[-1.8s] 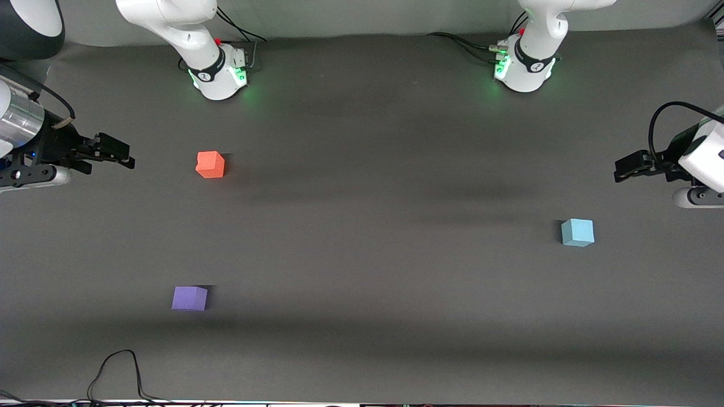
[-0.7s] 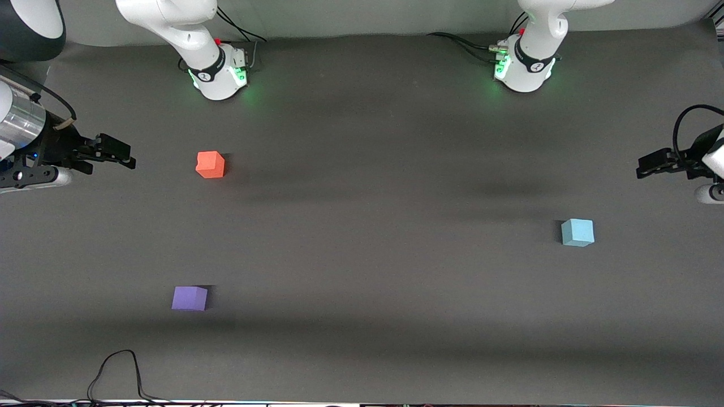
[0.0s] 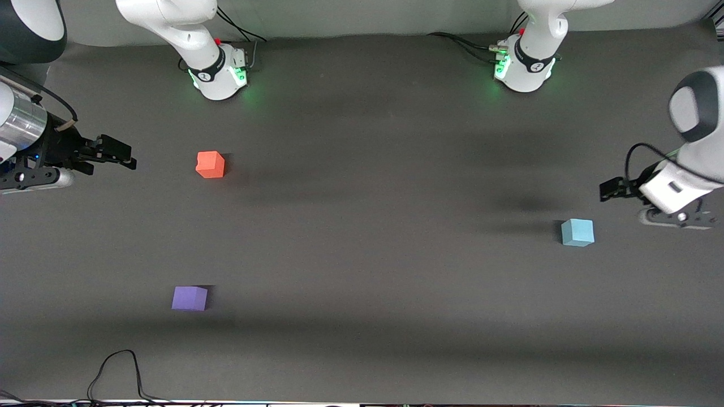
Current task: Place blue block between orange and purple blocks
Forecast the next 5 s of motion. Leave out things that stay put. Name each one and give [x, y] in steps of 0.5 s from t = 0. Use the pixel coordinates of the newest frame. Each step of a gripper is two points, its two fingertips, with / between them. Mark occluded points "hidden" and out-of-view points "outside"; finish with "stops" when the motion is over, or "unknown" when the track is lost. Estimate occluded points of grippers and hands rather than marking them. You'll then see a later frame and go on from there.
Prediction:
light blue block: [578, 232] [578, 232] [577, 232] [576, 233] [556, 224] [525, 209] hidden hidden hidden [354, 207] [354, 207]
robot's left gripper: [603, 198]/[642, 201] [576, 224]/[610, 228] [561, 232]/[593, 237] [563, 234]/[583, 237] [581, 233]/[601, 235] [557, 215]/[579, 214] [408, 200]/[429, 196] [350, 202]/[366, 200] [345, 209]/[364, 206] [357, 226]/[388, 219] [457, 241]/[495, 232]
robot's right gripper: [94, 171]/[134, 166] [95, 171]/[134, 166] [96, 171]/[135, 166] [96, 171]/[135, 166] [96, 171]/[135, 166] [96, 171]/[135, 166] [96, 171]/[135, 166] [96, 171]/[135, 166] [96, 171]/[135, 166] [96, 171]/[136, 166] [132, 169]/[171, 160]

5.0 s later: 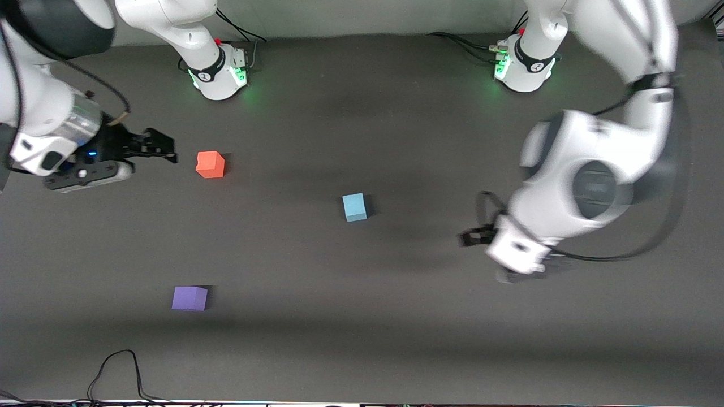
light blue block: [354, 207] [354, 207] [354, 207] [354, 207] [354, 207] [354, 207] [354, 207] [354, 208] [340, 210] [298, 205] [213, 200]
robot's left gripper: [470, 241]/[508, 233] [586, 221]/[627, 217] [608, 190]/[653, 187] [615, 176]/[662, 174] [615, 171]/[663, 170] [613, 171]/[661, 171] stops
robot's right gripper: [137, 168]/[177, 160] [237, 165]/[277, 160] [306, 169]/[345, 167] [324, 186]/[359, 184] [336, 194]/[367, 192] [336, 205]/[365, 203] [342, 205]/[370, 203] [346, 208]/[363, 206] [333, 211]/[352, 210] [292, 198]/[316, 197] [211, 196]/[236, 193]

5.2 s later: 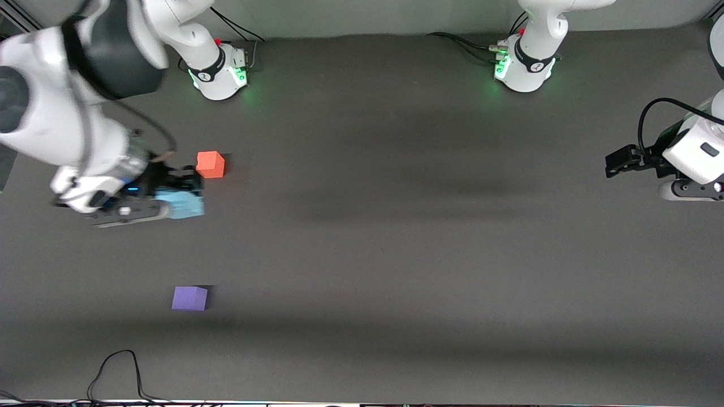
light blue block: [180, 199] [176, 210] [173, 221] [183, 231] [198, 234] [205, 235] stops
robot's right gripper: [172, 196]/[197, 192] [109, 197]/[133, 194] [140, 215]/[162, 213] [181, 231]/[201, 229] [190, 233]/[209, 232] [199, 233]/[217, 231] [203, 233]/[219, 230] [193, 232]/[221, 228] [192, 233]/[220, 227] [174, 228]/[208, 221] [130, 204]/[168, 195]

